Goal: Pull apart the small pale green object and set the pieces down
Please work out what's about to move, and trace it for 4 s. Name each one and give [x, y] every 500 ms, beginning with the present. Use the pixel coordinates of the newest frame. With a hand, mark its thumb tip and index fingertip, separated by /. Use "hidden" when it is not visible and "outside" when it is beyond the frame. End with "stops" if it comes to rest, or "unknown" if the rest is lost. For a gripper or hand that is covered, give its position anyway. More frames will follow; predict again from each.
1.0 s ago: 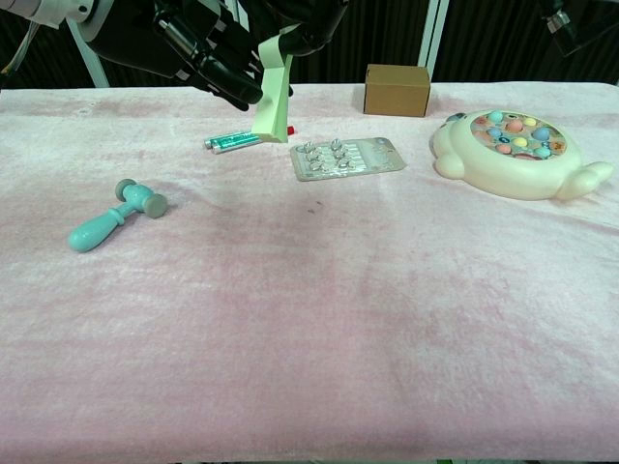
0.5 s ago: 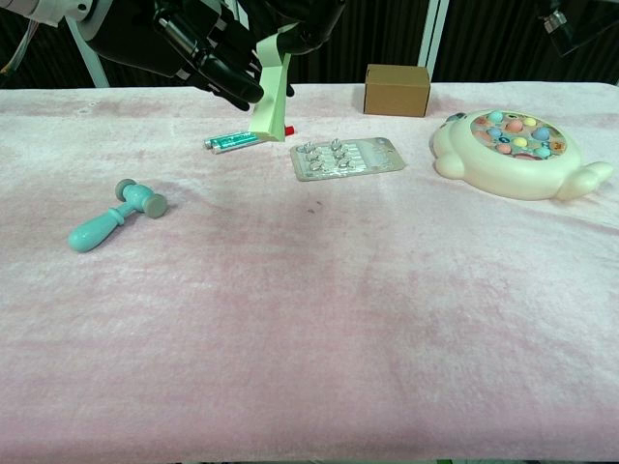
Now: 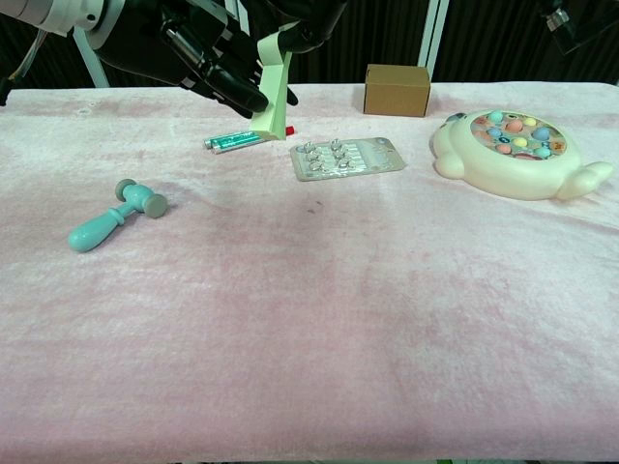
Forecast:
pale green sticky note pad: [273, 97] [277, 97] [279, 96] [253, 112] [202, 140] [188, 188] [196, 234] [197, 242] [197, 242]
pale green paper strip: [273, 48] [276, 49] [278, 47] [291, 4] [373, 17] [408, 169] [414, 256] [416, 263] [416, 263]
left robot hand: [265, 106]/[296, 102] [270, 108]/[300, 111] [273, 106]/[302, 110] [246, 130]/[280, 128] [194, 155]/[224, 142] [178, 189]/[202, 171] [184, 213]/[203, 191] [170, 193]/[211, 120] [80, 144]/[127, 50]
right robot hand: [280, 43]/[269, 34] [284, 44]/[273, 36] [286, 42]/[275, 34] [309, 0]/[295, 0] [382, 11]/[378, 0] [416, 163]/[412, 152] [431, 242]/[405, 218] [487, 197]/[426, 130] [587, 86]/[569, 48]

